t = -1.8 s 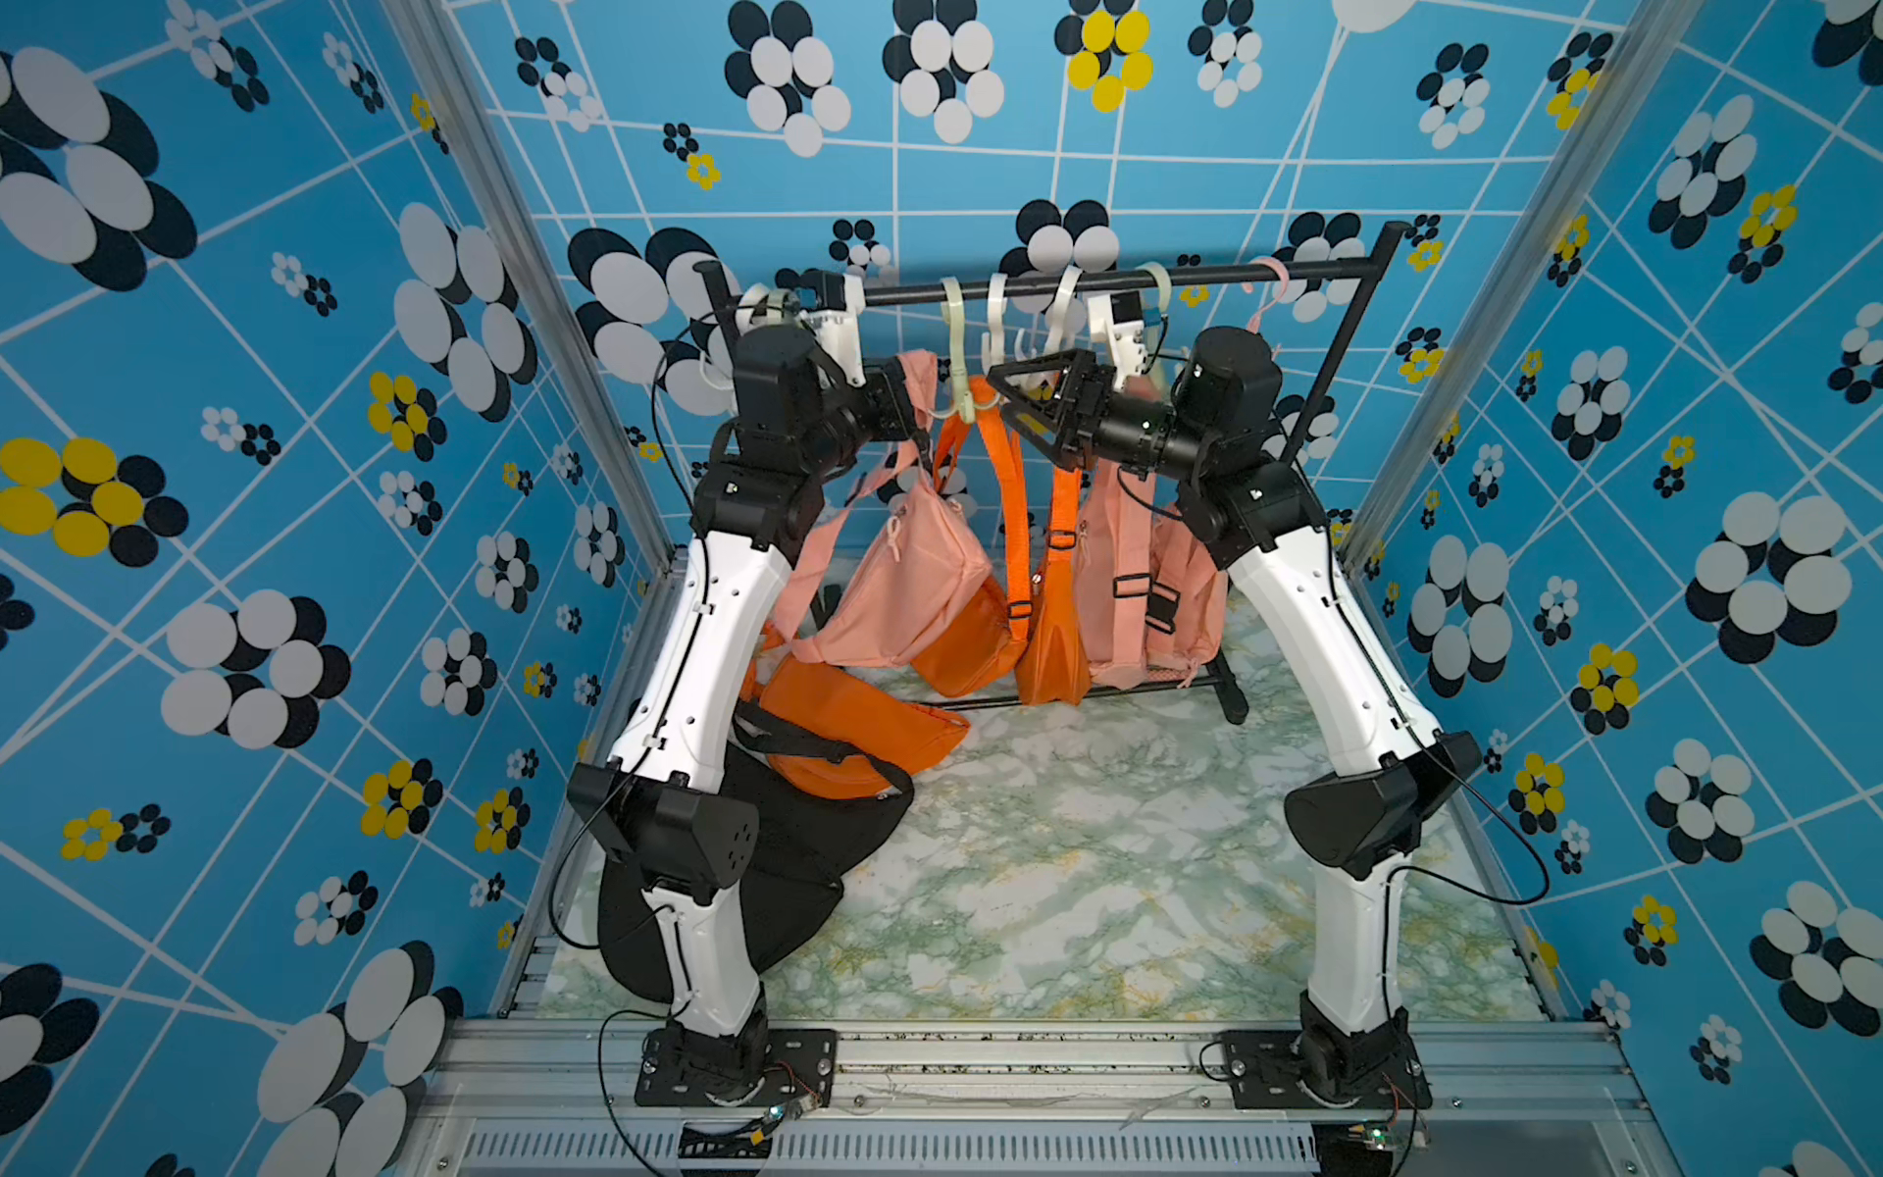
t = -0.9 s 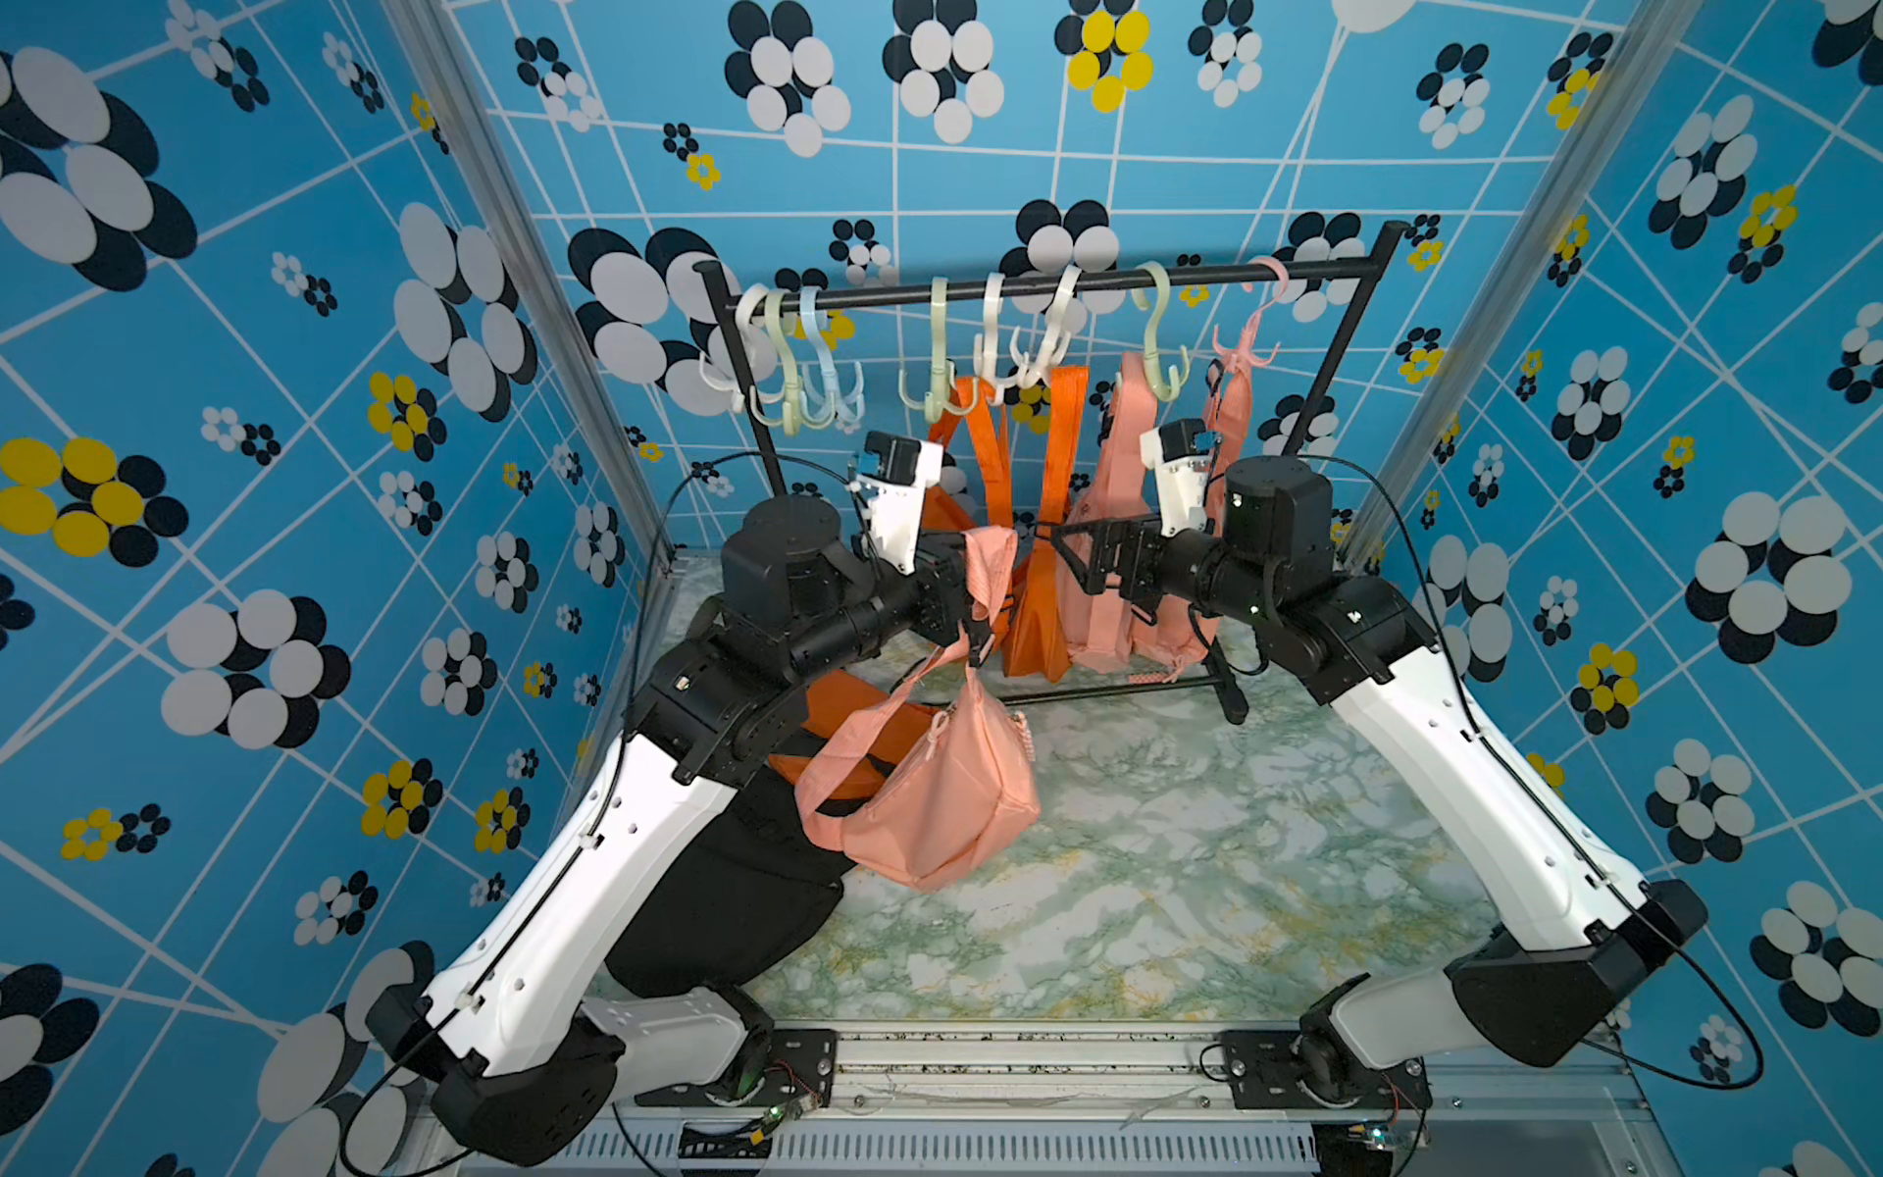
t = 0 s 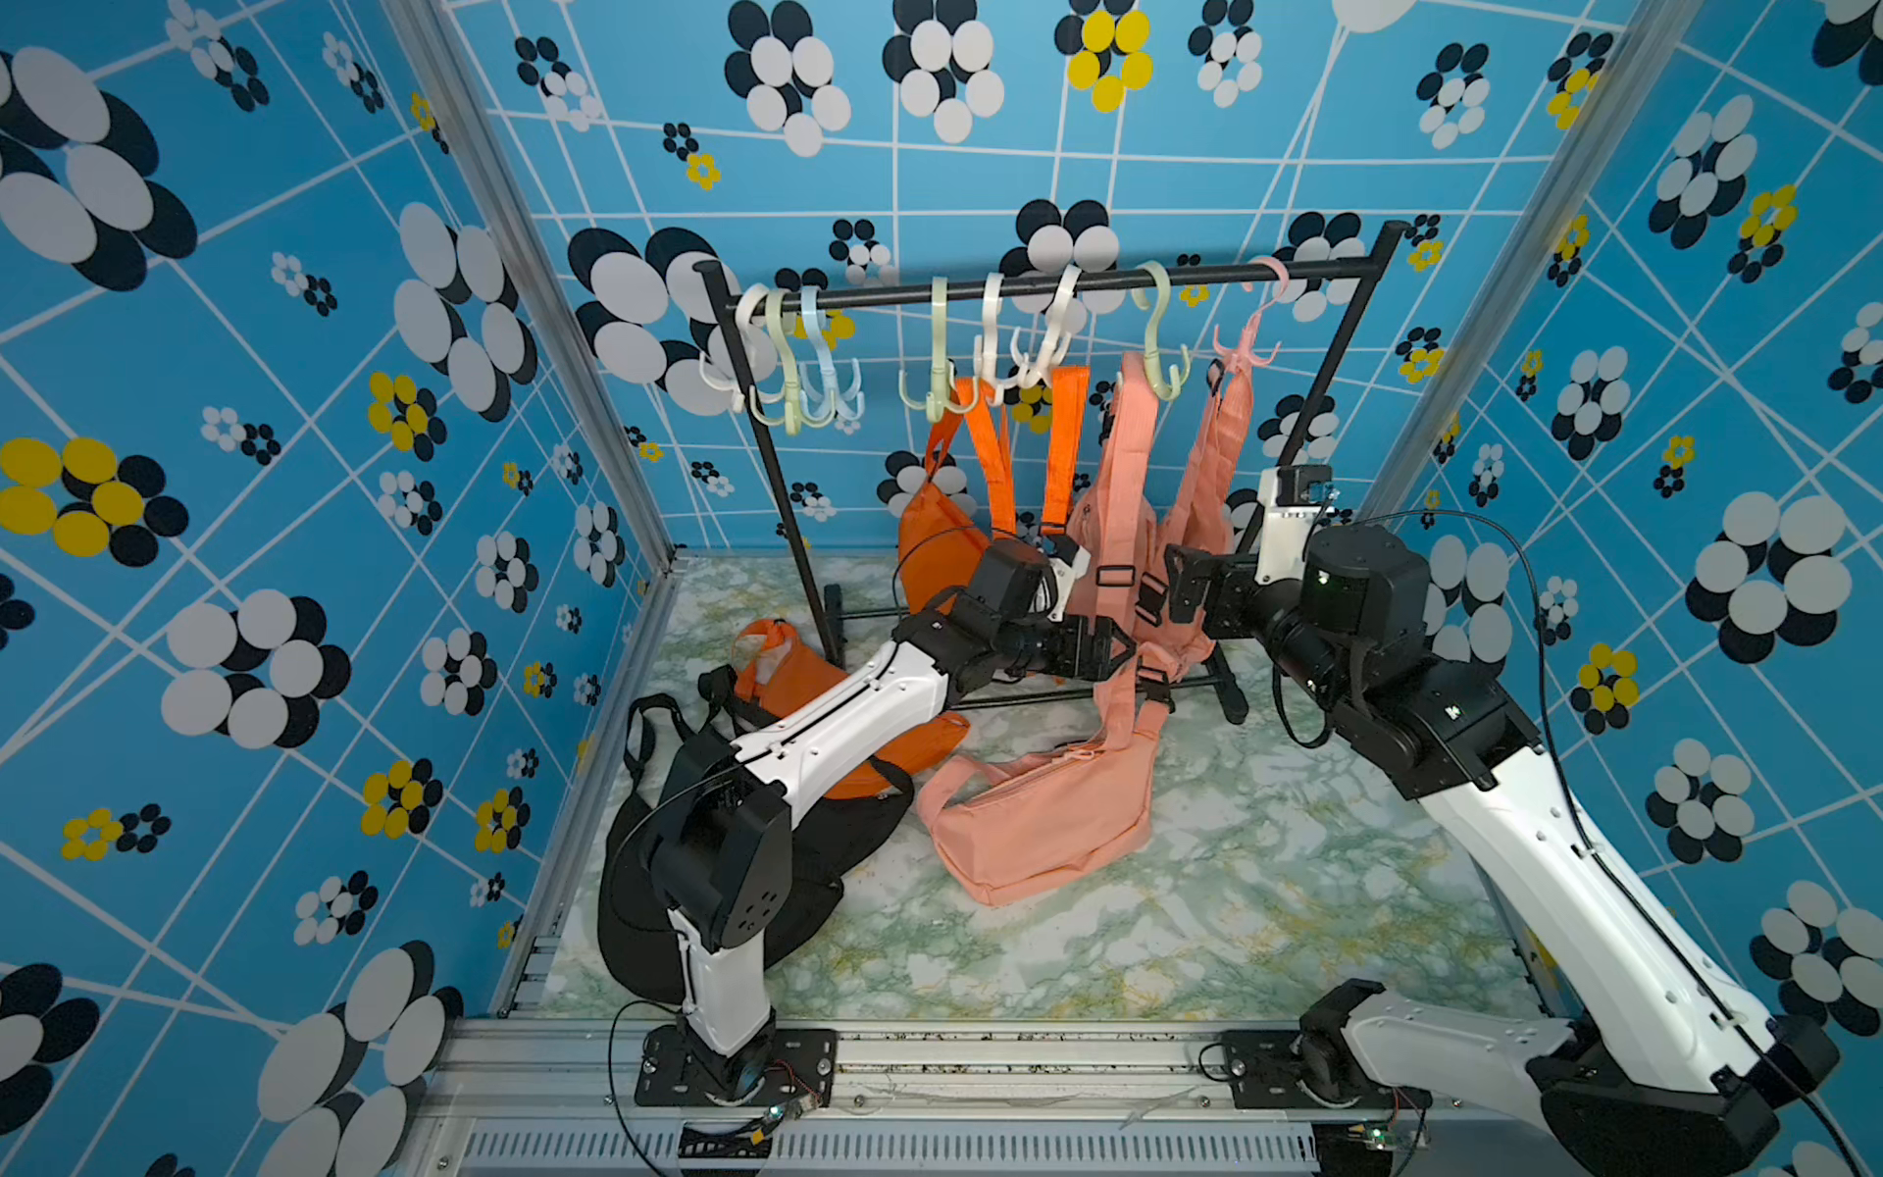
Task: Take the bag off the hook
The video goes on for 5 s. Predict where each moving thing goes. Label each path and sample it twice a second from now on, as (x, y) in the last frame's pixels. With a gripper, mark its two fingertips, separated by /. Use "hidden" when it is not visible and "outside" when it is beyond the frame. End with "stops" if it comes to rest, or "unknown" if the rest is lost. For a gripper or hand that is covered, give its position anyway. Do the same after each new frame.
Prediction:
large orange crescent bag: (953, 559) (959, 568) (959, 568) (972, 577) (979, 603) (974, 611) (1039, 557) (1101, 540) (1127, 531) (1143, 522) (1158, 515)
pink bag with black buckle: (1118, 550) (1115, 550) (1115, 550) (1115, 550) (1117, 550) (1118, 550) (1123, 550) (1133, 550) (1139, 550) (1148, 552) (1159, 555)
robot's left gripper: (1079, 637)/(1133, 645) (955, 579)/(1032, 595) (969, 607)/(1022, 603) (1022, 576)/(1023, 576) (1007, 551)/(1008, 551) (1004, 567)/(1014, 567) (901, 490)/(970, 485) (943, 418)/(1018, 424) (845, 377)/(934, 377) (789, 384)/(882, 381) (849, 424)/(945, 439)
robot's right gripper: (1169, 551)/(1259, 549) (1102, 582)/(1162, 577) (1078, 615)/(1079, 615) (1080, 617)/(1091, 616) (1000, 635)/(1054, 617) (993, 616)/(996, 615) (1080, 569)/(1083, 568) (1158, 545)/(1161, 544) (1204, 538)/(1207, 537) (1236, 521)/(1239, 521) (1262, 480)/(1265, 480)

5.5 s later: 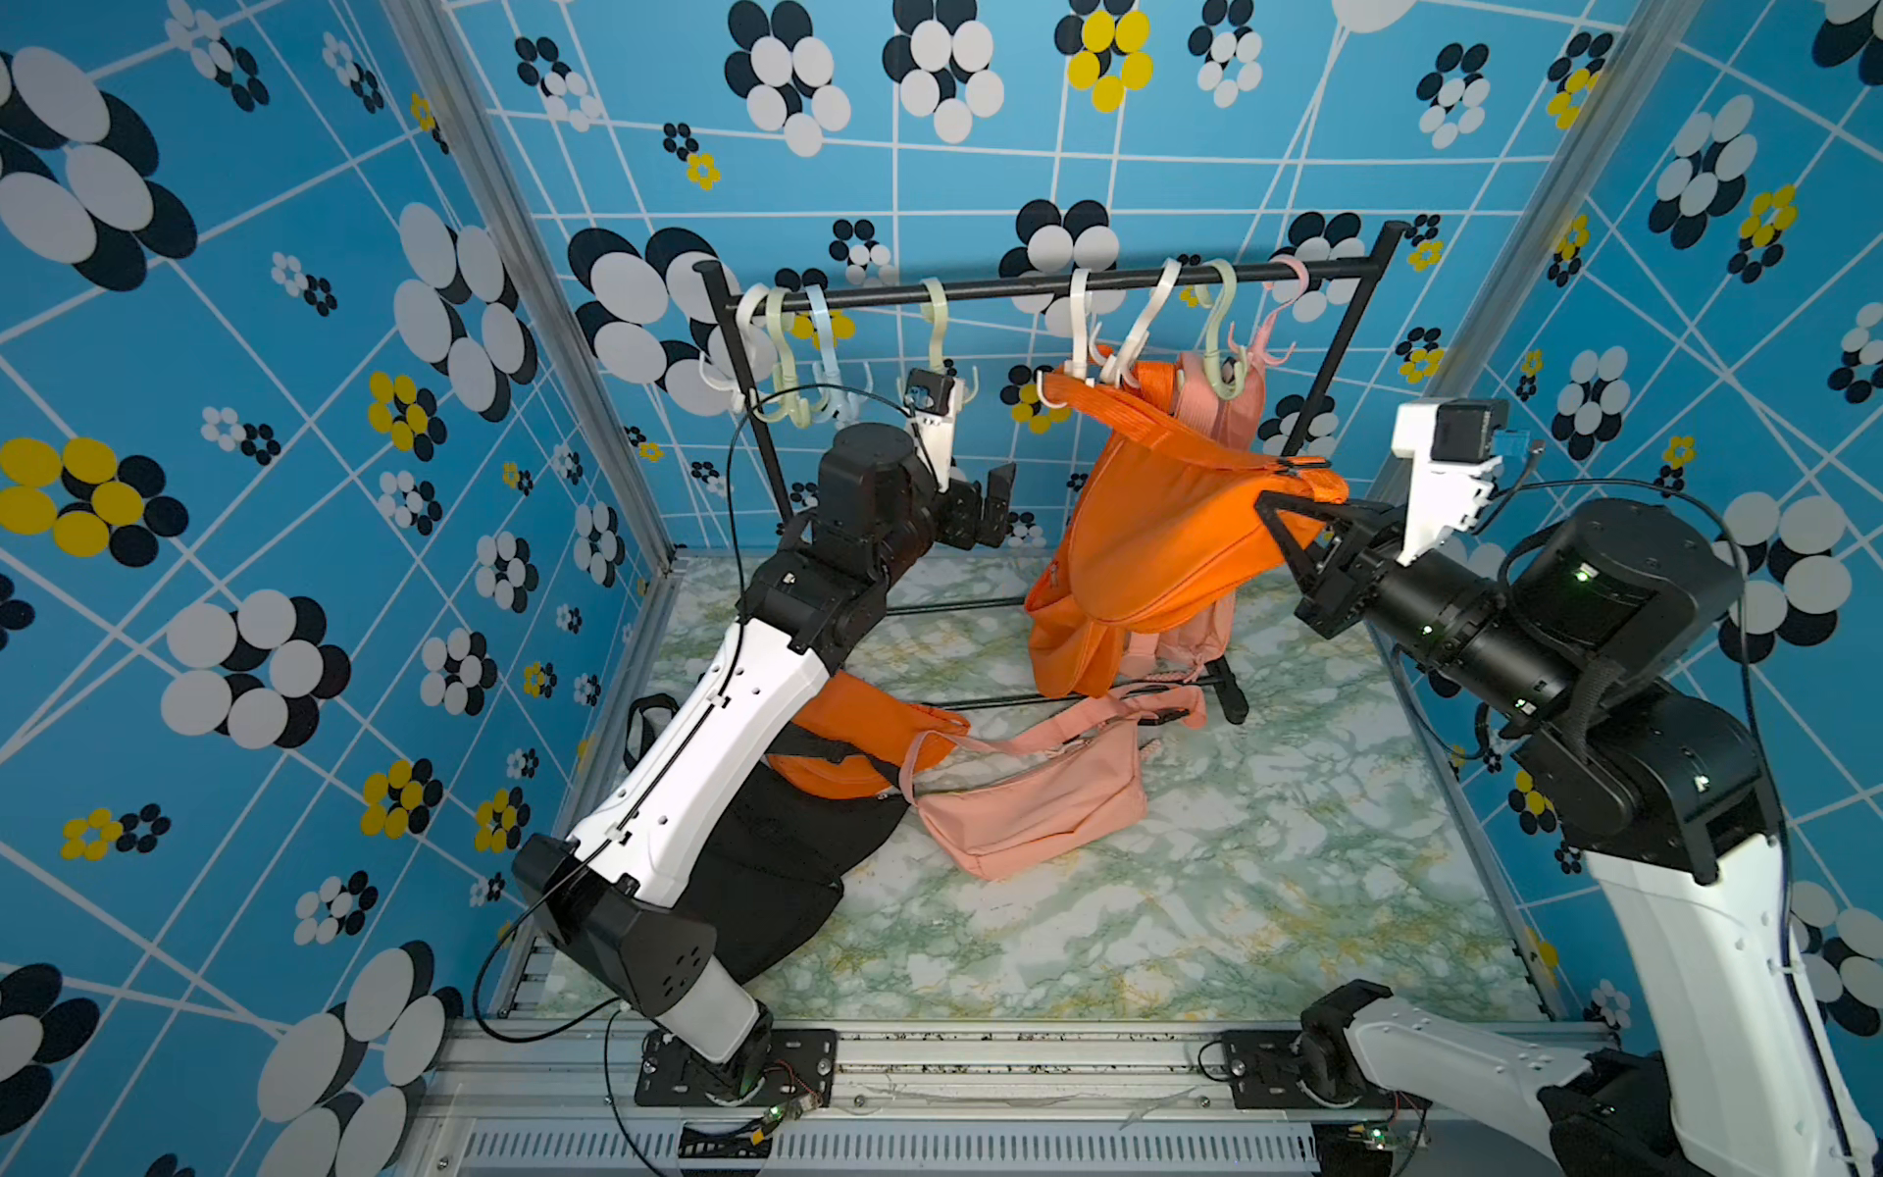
large orange crescent bag: (1174, 506) (1049, 623) (1040, 644) (1041, 639) (1029, 594) (1040, 561) (1071, 544) (1125, 468) (1131, 569) (1126, 714) (1121, 859)
robot's left gripper: (927, 447)/(1012, 469) (928, 465)/(1010, 483) (940, 520)/(1007, 526) (985, 506)/(986, 506) (968, 423)/(969, 423) (1007, 417)/(1008, 417) (1093, 418)/(1099, 424) (1091, 417)/(1096, 421) (1022, 509)/(1030, 517) (968, 618)/(969, 618) (968, 741)/(1013, 766)
robot's right gripper: (1255, 499)/(1259, 498) (1079, 628)/(1080, 628) (1098, 637)/(1099, 637) (1105, 640)/(1106, 640) (1108, 580)/(1109, 580) (1125, 573)/(1126, 573) (1151, 555)/(1153, 555) (1170, 446)/(1172, 446) (1206, 568)/(1209, 568) (1223, 846)/(1227, 846) (1192, 815)/(1194, 816)

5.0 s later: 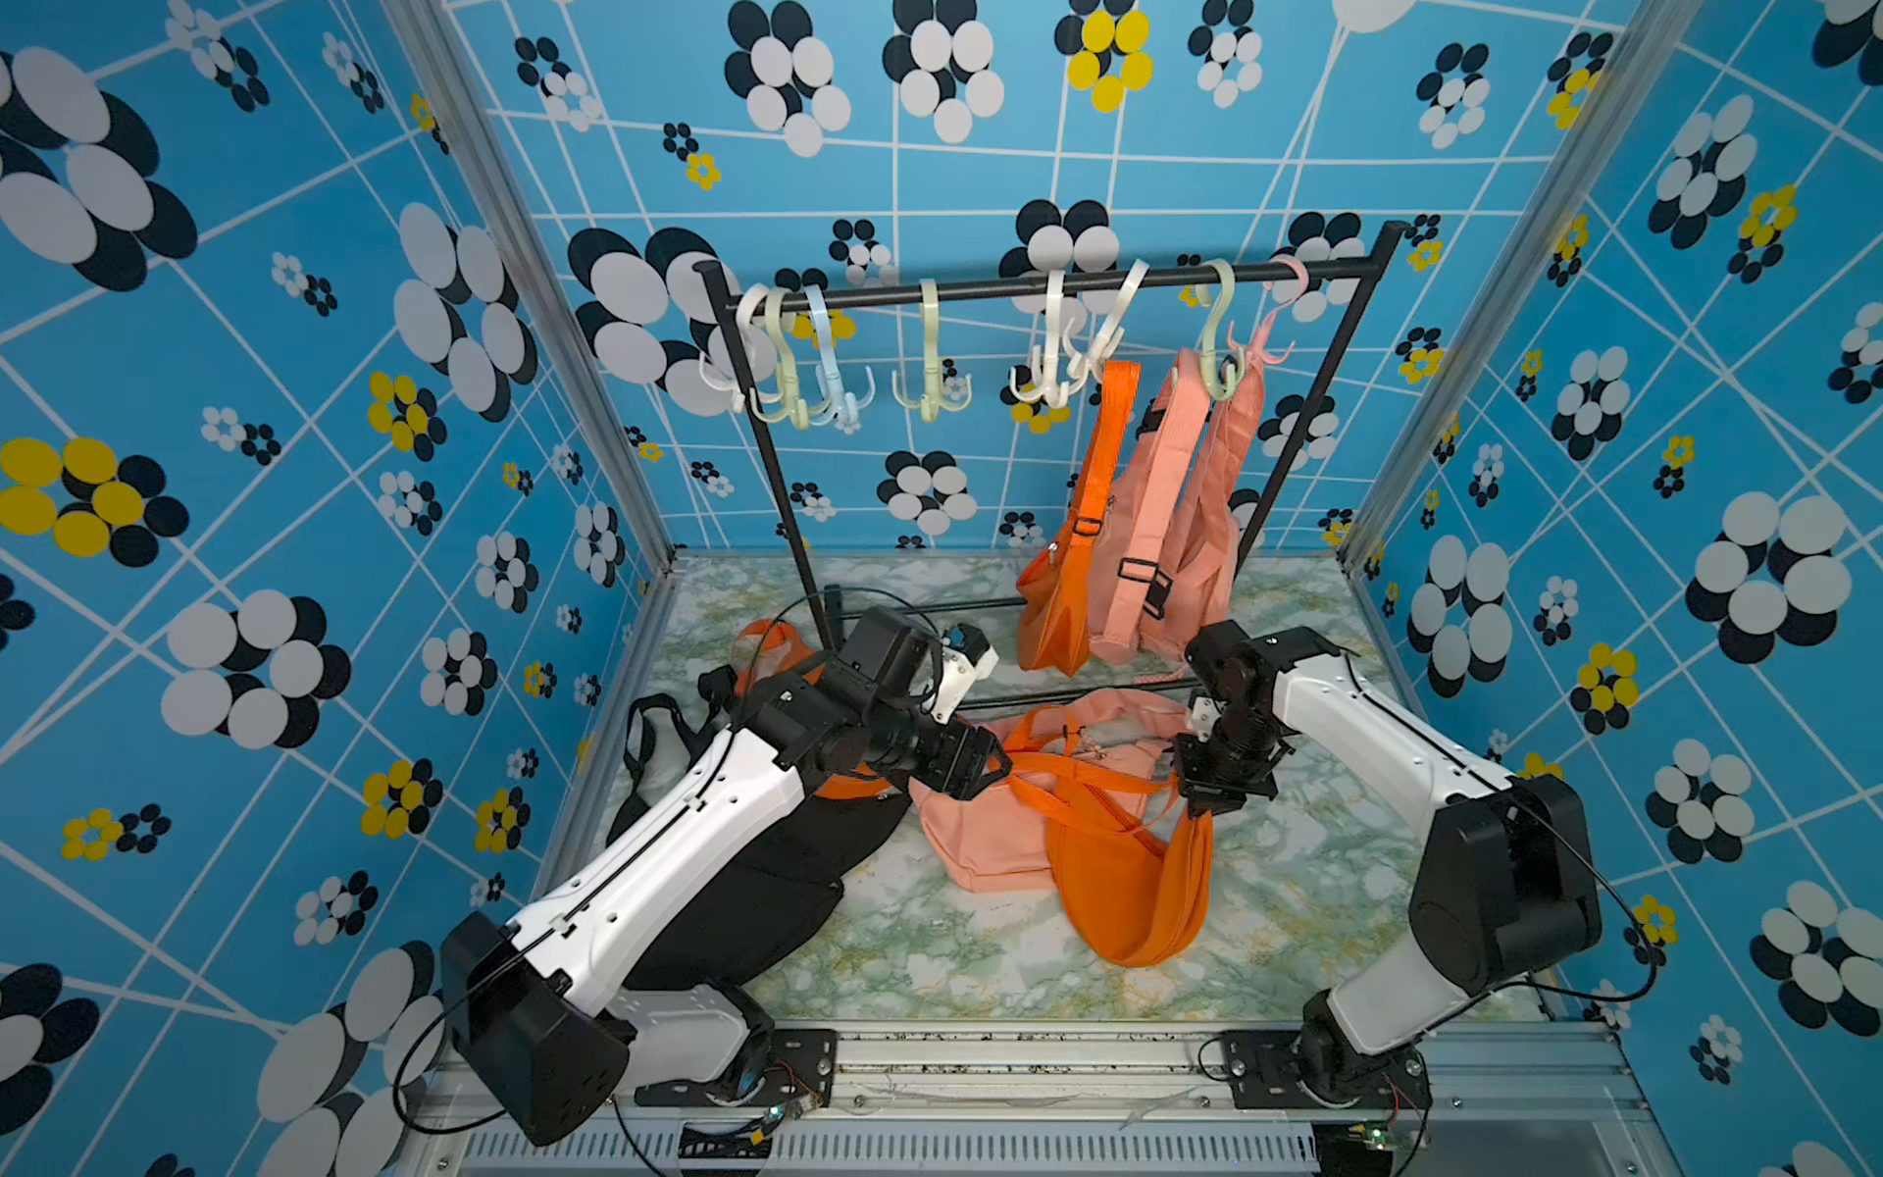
large orange crescent bag: (1121, 859) (1077, 800) (1033, 834) (983, 854) (1006, 891) (1039, 898) (1056, 897) stops
robot's left gripper: (968, 741)/(1013, 766) (965, 782)/(1019, 800) (882, 677)/(941, 671) (860, 644)/(920, 636) (858, 657)/(917, 647) (900, 693)/(962, 693) (911, 728)/(977, 741) (947, 811)/(997, 827) (956, 792)/(956, 792) (935, 792)/(992, 804) (957, 773)/(959, 774)
robot's right gripper: (1192, 815)/(1194, 816) (1158, 765)/(1161, 766) (1032, 768)/(1033, 767) (977, 783)/(978, 782) (1064, 859)/(1066, 859) (1090, 815)/(1146, 829) (1150, 751)/(1219, 772) (1152, 745)/(1202, 763) (1154, 744)/(1194, 759) stops

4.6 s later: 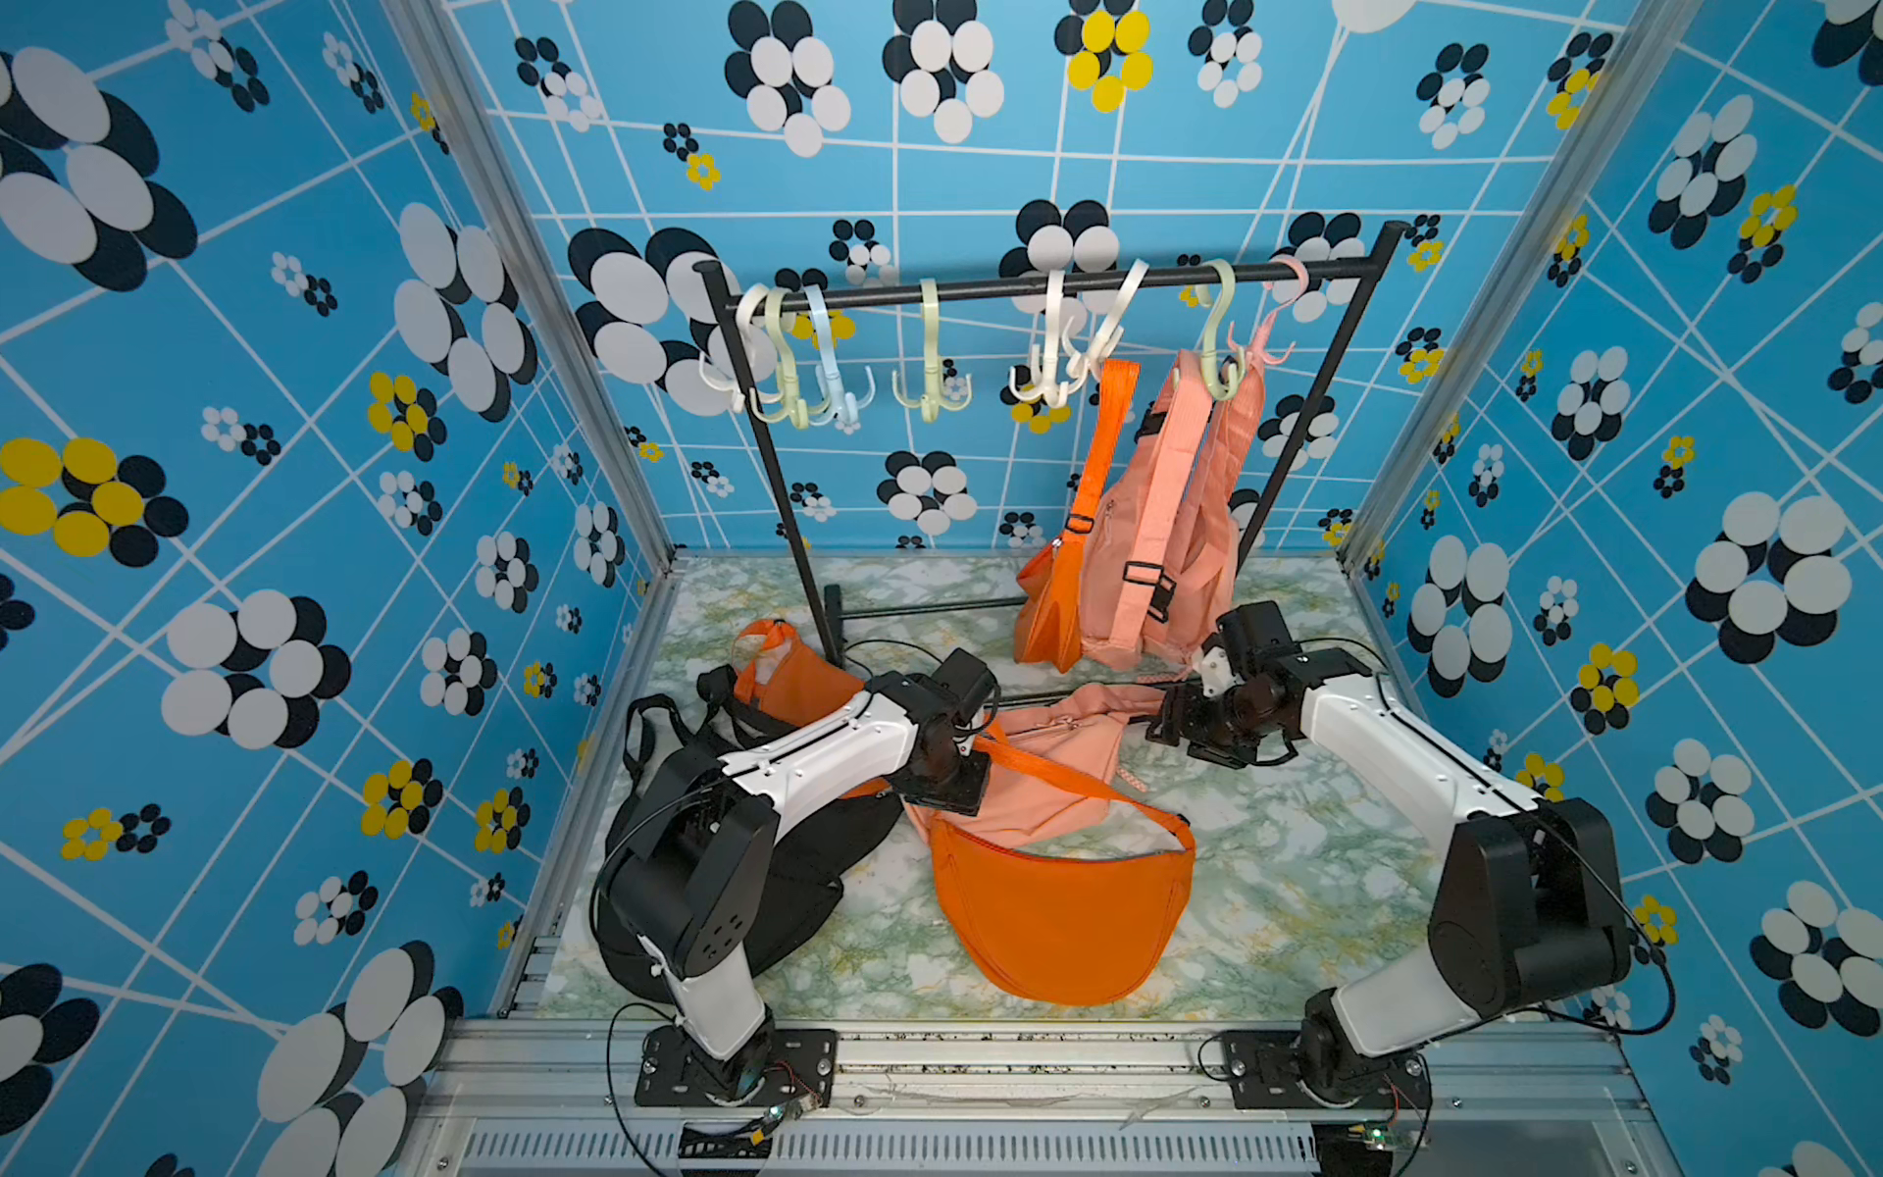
large orange crescent bag: (1059, 897) (1040, 890) (978, 879) (968, 900) stops
small orange crescent bag: (1062, 559) (1062, 559) (1062, 559) (1061, 558) (1058, 555) (1039, 550) (994, 543) (950, 536) (985, 596) (1066, 707) (1212, 742)
robot's left gripper: (951, 796)/(982, 802) (946, 754)/(948, 754) (846, 776)/(869, 773) (892, 641)/(964, 644) (1032, 601)/(1077, 610) (1000, 574)/(1003, 575) (925, 563)/(928, 564) (926, 579)/(929, 580) (955, 627)/(958, 628) (1022, 725)/(1024, 726) (1180, 733)/(1182, 734)
robot's right gripper: (1148, 735)/(1188, 751) (1149, 736)/(1188, 751) (1138, 736)/(1179, 752) (1141, 704)/(1192, 722) (1161, 674)/(1221, 694) (1140, 625)/(1187, 638) (1067, 481)/(1116, 483) (1062, 428)/(1085, 428) (1138, 447)/(1139, 447) (1228, 568)/(1230, 568) (1321, 584)/(1323, 585)

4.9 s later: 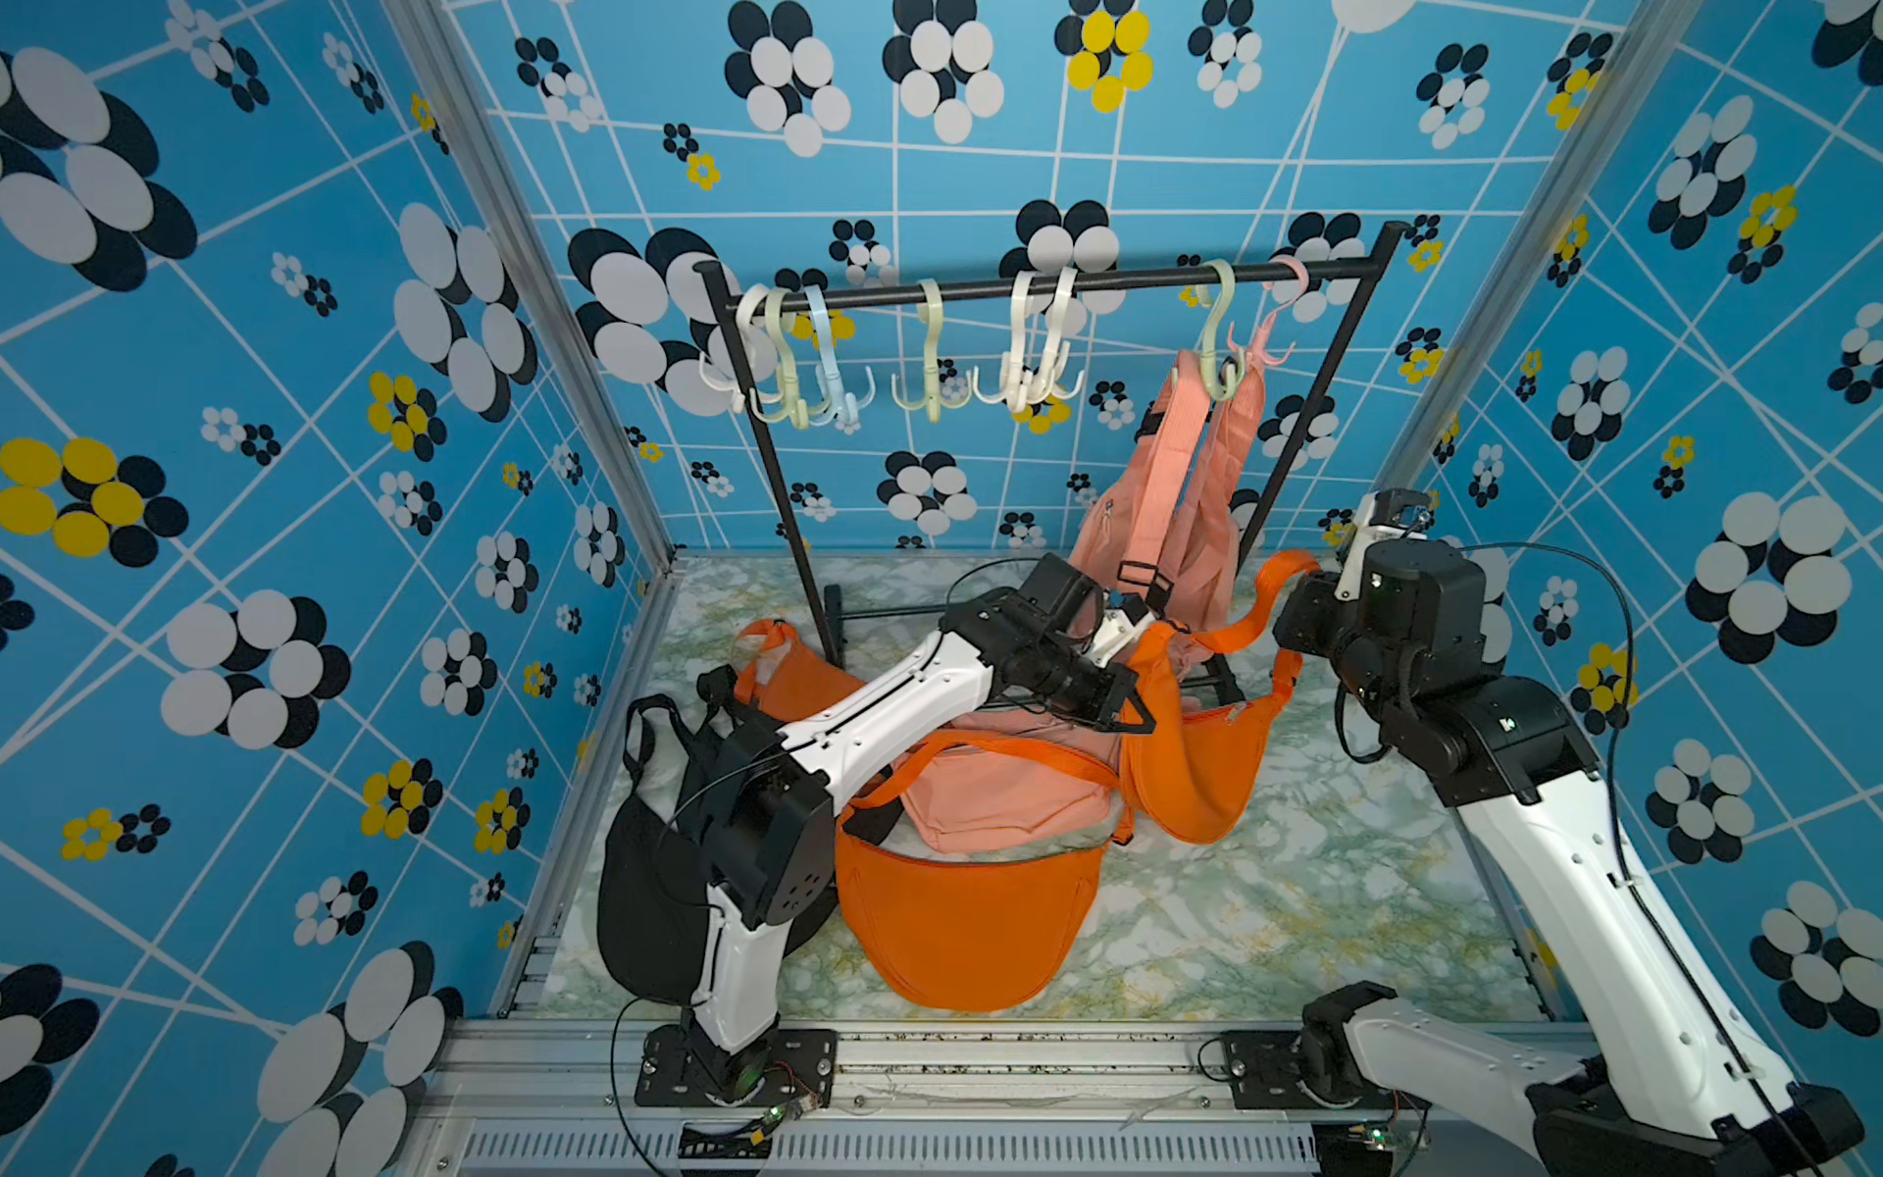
small orange crescent bag: (1200, 736) (1259, 765) (1237, 757) stops
robot's left gripper: (1152, 725)/(1154, 725) (1201, 740)/(1203, 741) (1180, 731)/(1183, 732) (1177, 734)/(1179, 735) (1171, 738)/(1184, 740) (1130, 723)/(1192, 739) (1082, 633)/(1150, 668) (1080, 590)/(1145, 612) (1113, 604)/(1114, 604) (1061, 583)/(1080, 585) (997, 599)/(1059, 604)
robot's right gripper: (1309, 578)/(1311, 579) (1308, 594)/(1309, 595) (1243, 729)/(1245, 730) (1230, 796)/(1231, 797) (1231, 780)/(1232, 781) (1208, 732)/(1220, 745) (1236, 675)/(1285, 714) (1272, 661)/(1316, 694) (1230, 633)/(1276, 656) (1138, 571)/(1201, 582) (1091, 513)/(1092, 514)

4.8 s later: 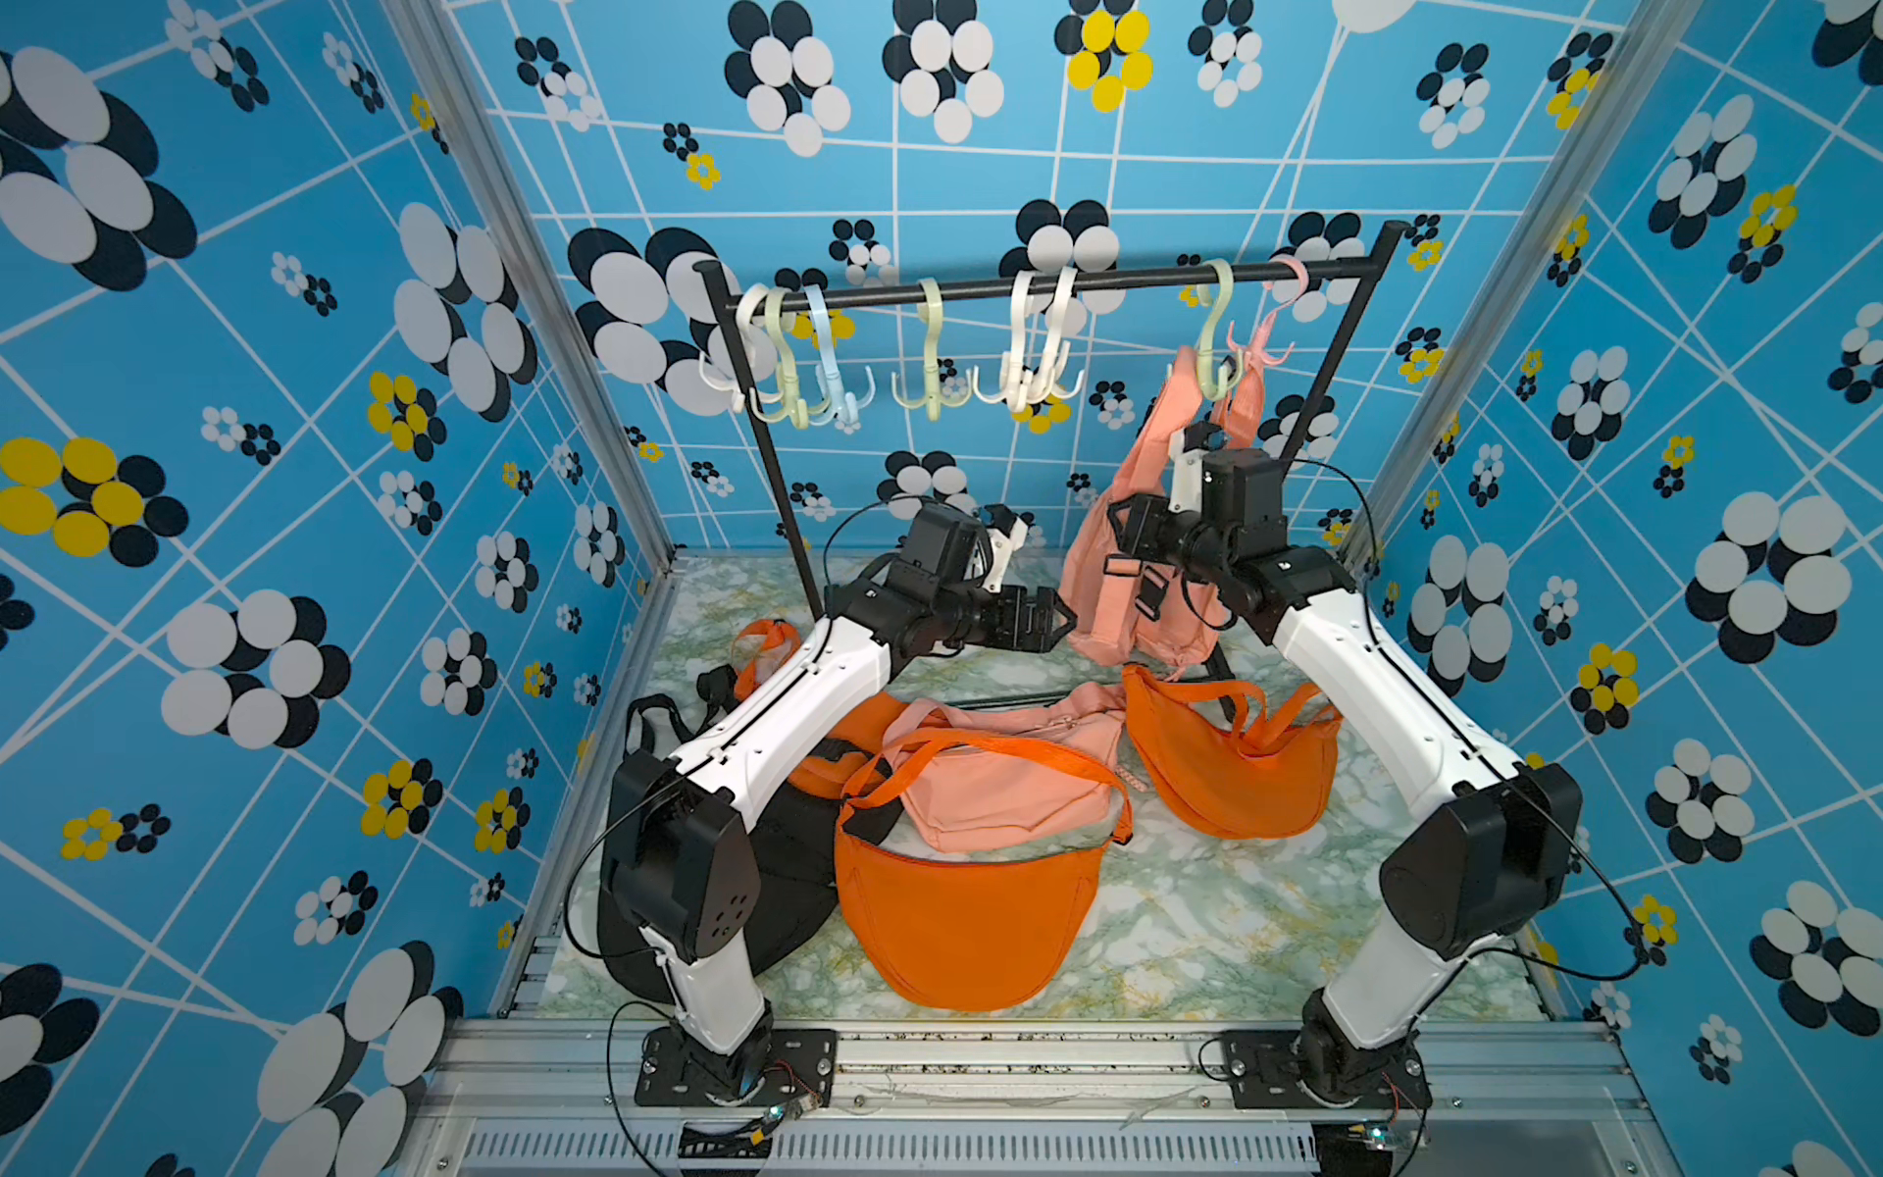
pink bag with black buckle: (1130, 544) (1118, 583) (1122, 592) (1126, 592) (1121, 602) (1129, 566) (1138, 532) (1150, 594) (1092, 693) (1058, 724) (1053, 726)
robot's left gripper: (1014, 612)/(1074, 618) (973, 554)/(1038, 554) (1036, 524)/(1098, 526) (1091, 525)/(1138, 526) (1102, 516)/(1104, 516) (1028, 468)/(1031, 468) (1064, 470)/(1067, 471) (1083, 548)/(1085, 549) (1111, 597)/(1113, 598) (1093, 583)/(1095, 583) (1074, 570)/(1076, 570)
robot's right gripper: (1110, 509)/(1141, 515) (1097, 542)/(1098, 542) (1159, 552)/(1159, 552) (1151, 561)/(1151, 561) (1180, 549)/(1180, 550) (1246, 472)/(1246, 472) (1244, 319)/(1244, 320) (1252, 455)/(1253, 456) (1188, 664)/(1223, 665) (1125, 708)/(1194, 691) (1001, 769)/(1064, 726)

